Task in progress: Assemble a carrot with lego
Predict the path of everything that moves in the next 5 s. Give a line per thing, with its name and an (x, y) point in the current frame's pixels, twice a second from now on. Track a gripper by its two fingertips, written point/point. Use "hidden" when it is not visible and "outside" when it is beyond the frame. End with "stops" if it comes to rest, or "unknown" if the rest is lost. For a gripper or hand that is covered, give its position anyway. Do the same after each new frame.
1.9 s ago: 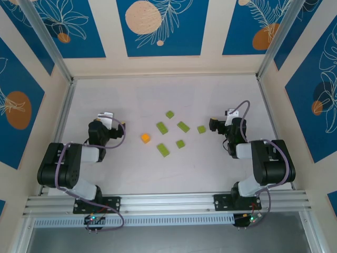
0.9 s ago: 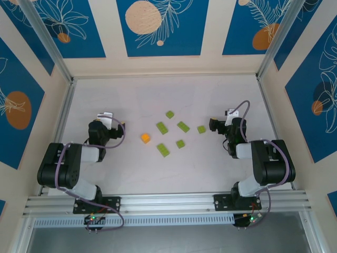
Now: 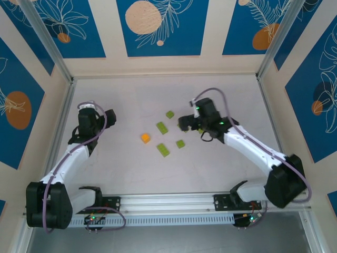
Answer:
long green lego brick: (163, 150) (163, 150) (163, 150) (163, 150) (163, 150) (163, 150) (164, 149) (160, 142) (151, 132) (147, 134) (146, 135)
robot's left gripper: (92, 119)/(110, 113) (94, 126)/(111, 120) stops
robot's right gripper: (184, 120)/(202, 116) (172, 136)/(184, 130) (174, 141)/(184, 136) (171, 145)/(181, 141) (161, 148)/(171, 143) (159, 151)/(167, 145) (161, 152)/(167, 148) (160, 147)/(165, 143) (148, 135)/(153, 131) (145, 136)/(150, 133) (144, 138)/(149, 135)

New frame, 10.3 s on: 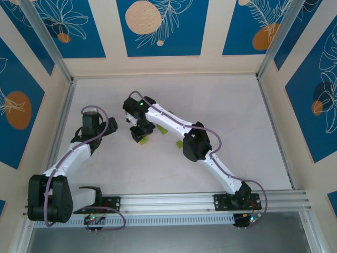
long green lego brick: (142, 137) (141, 136) (145, 135) (156, 141) (163, 150) (164, 150) (163, 150) (163, 150) (164, 149) (160, 145) (146, 134)
robot's right gripper: (139, 141)/(144, 137) (139, 139)/(144, 135) (141, 138)/(146, 133) (156, 146)/(162, 142) (160, 153)/(168, 148) (158, 149)/(166, 145) (158, 148)/(165, 144) (158, 149)/(165, 145) (161, 150)/(166, 147) (153, 139)/(158, 136) (143, 135)/(146, 131)

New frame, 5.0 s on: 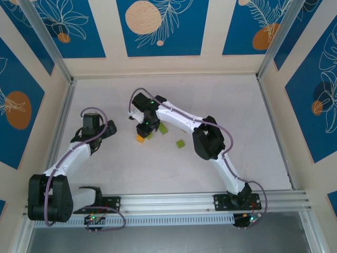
orange lego brick: (141, 138) (141, 138) (141, 138) (141, 138) (141, 138) (141, 138) (141, 138) (141, 138) (153, 132) (157, 145) (153, 148)
long green lego brick: (146, 134) (142, 132) (142, 134) (141, 135) (140, 135) (140, 135) (140, 135) (140, 135) (152, 128) (157, 142) (152, 145)
robot's right gripper: (143, 135)/(146, 131) (139, 134)/(141, 130) (138, 136)/(141, 132) (138, 137)/(140, 133) (138, 138)/(140, 133) (137, 137)/(139, 133) (137, 138)/(139, 133) (137, 138)/(140, 134) (149, 130)/(153, 127) (154, 142)/(159, 139) (149, 145)/(153, 142)

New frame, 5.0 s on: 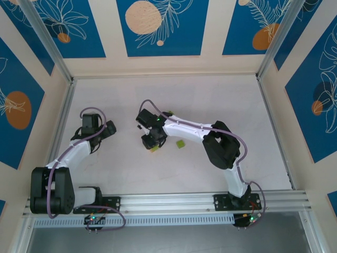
long green lego brick: hidden hidden hidden (162, 128) (162, 128) (164, 128) (163, 126) (155, 136) (153, 140) (152, 142) (152, 143)
robot's right gripper: (149, 145)/(153, 142) (147, 148)/(157, 141) (150, 127)/(161, 121) (158, 125)/(167, 120) (159, 127)/(167, 123) (161, 129)/(166, 125) (160, 127)/(165, 124) (152, 137)/(157, 134) (151, 141)/(156, 138) (149, 144)/(154, 141) (149, 145)/(154, 141)

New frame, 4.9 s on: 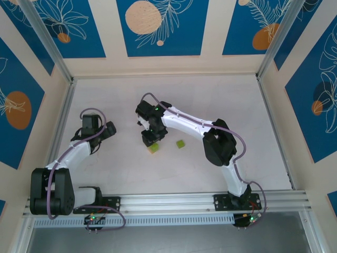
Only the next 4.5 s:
robot's right gripper: (149, 144)/(154, 141) (149, 145)/(154, 142) (149, 146)/(154, 143) (150, 147)/(154, 144) (151, 146)/(156, 143) (154, 144)/(159, 141) (152, 144)/(162, 136) (161, 111)/(172, 105) (169, 115)/(179, 109) (167, 115)/(174, 110)

